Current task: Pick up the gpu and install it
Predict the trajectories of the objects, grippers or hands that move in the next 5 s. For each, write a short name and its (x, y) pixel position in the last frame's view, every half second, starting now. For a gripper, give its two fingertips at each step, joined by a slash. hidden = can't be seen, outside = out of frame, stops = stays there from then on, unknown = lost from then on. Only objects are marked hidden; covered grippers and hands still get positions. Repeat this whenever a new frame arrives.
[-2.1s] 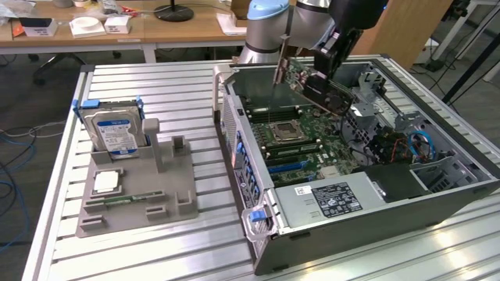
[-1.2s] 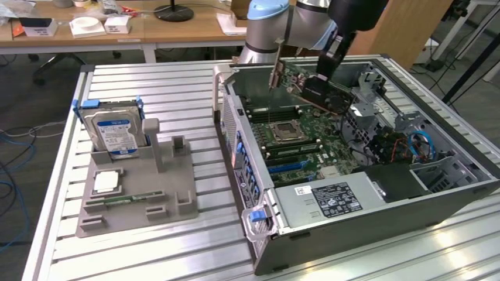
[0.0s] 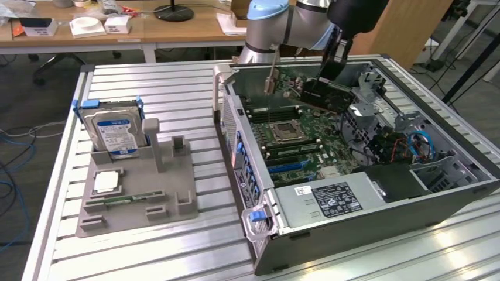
green graphics card with black heatsink: (309, 90) (308, 91) (308, 92) (307, 93) (307, 94) (307, 96) (307, 97) (308, 99) (308, 102) (308, 104) (309, 107)
gripper: (319, 86)/(318, 91) (318, 87)/(317, 92) (317, 88)/(317, 93) (316, 89)/(317, 94) (316, 90)/(318, 95) (315, 90)/(318, 96) (315, 91)/(318, 96) (316, 93)/(319, 98) (315, 95)/(318, 101) (315, 98)/(318, 103) (316, 101)/(319, 106)

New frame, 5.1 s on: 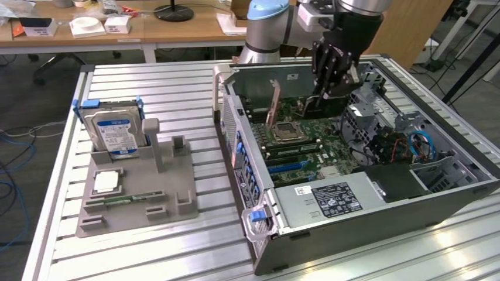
green graphics card with black heatsink: (309, 108) (308, 111) (308, 114) (307, 116) (306, 118) (305, 120) (303, 124) (301, 130) (299, 135) (296, 140) (294, 145)
gripper: (316, 101)/(319, 107) (317, 103)/(320, 109) (316, 107)/(320, 112) (313, 110)/(316, 115) (312, 111)/(315, 116) (312, 113)/(315, 118) (313, 119)/(316, 125) (311, 123)/(314, 129) (306, 128)/(309, 134) (304, 134)/(307, 140) (301, 139)/(304, 145)

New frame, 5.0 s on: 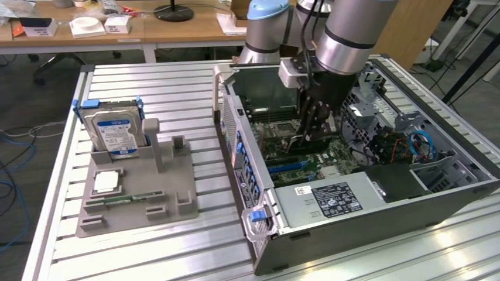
green graphics card with black heatsink: (294, 145) (292, 149) (290, 152) (288, 155) stops
gripper: (301, 139)/(304, 145) (299, 144)/(302, 150) (297, 147)/(299, 153) (293, 150)/(296, 156) (292, 153)/(295, 159) stops

